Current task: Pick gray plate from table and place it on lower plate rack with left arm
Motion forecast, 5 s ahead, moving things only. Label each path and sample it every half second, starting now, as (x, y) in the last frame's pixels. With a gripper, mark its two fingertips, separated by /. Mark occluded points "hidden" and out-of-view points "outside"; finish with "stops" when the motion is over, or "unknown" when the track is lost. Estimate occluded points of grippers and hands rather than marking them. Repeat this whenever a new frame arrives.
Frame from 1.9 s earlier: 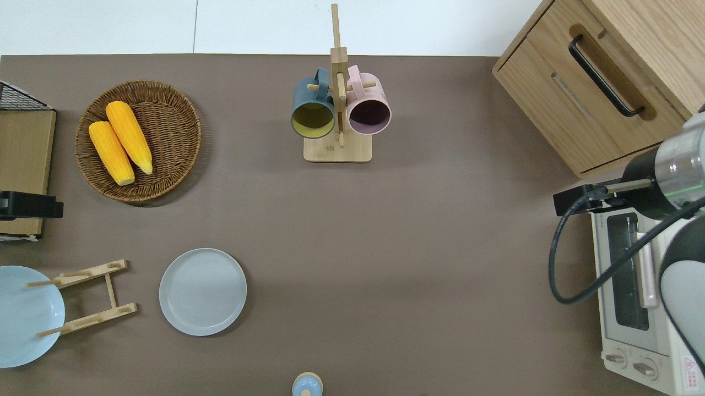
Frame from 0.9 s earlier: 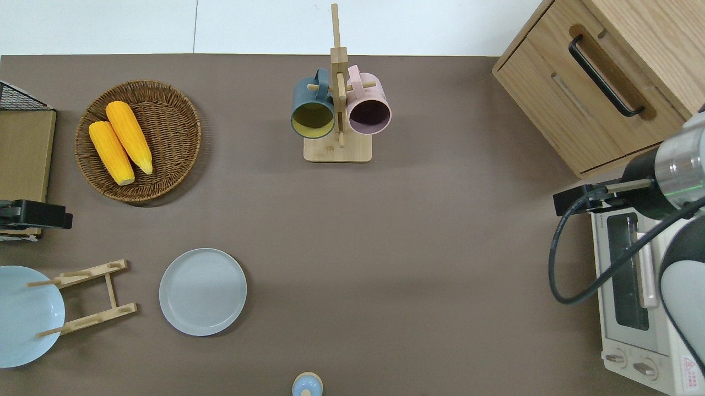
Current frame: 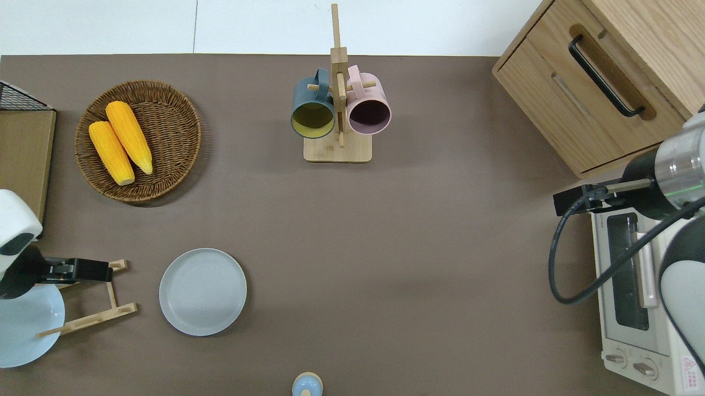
robot's left gripper: (112, 277)/(60, 279) (155, 291)/(109, 293) (176, 296)/(134, 298) (182, 292)/(141, 295) (189, 290)/(150, 292) (195, 290)/(157, 292) (190, 289)/(166, 289) (180, 289)/(177, 289) (180, 290)/(177, 291) (174, 294)/(171, 294) (156, 293)/(153, 294)

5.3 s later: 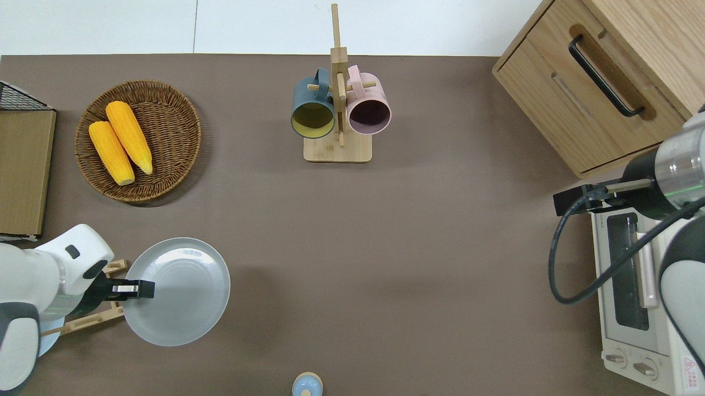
gray plate: (176, 291) (160, 292) (91, 299) (55, 303) (59, 304) (48, 305) hidden hidden (62, 301) (69, 299) (74, 298)
robot's left gripper: (137, 293)/(133, 294) (91, 297)/(88, 298) (35, 303)/(30, 303) outside outside outside outside outside (3, 321)/outside (18, 317)/(15, 318) (23, 316)/(21, 317)

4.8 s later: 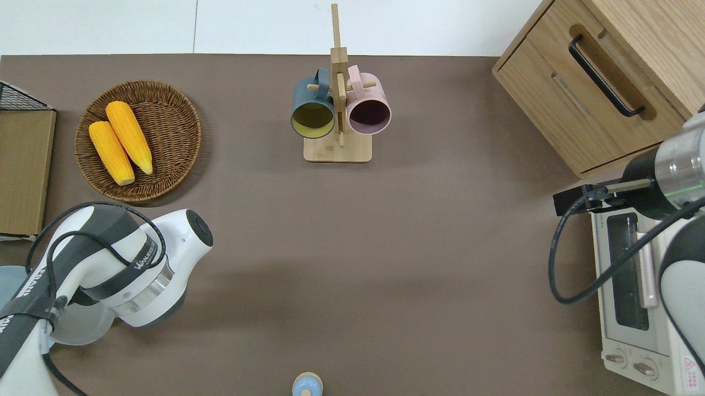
robot's left gripper: (20, 317)/(17, 318) (26, 316)/(23, 317) (48, 308)/(9, 319) (51, 296)/outside (77, 271)/(15, 279) (137, 252)/(73, 264) (170, 232)/(108, 243) (102, 200)/(36, 219) (79, 219)/(8, 240) (155, 216)/(91, 225) (163, 199)/(103, 205)

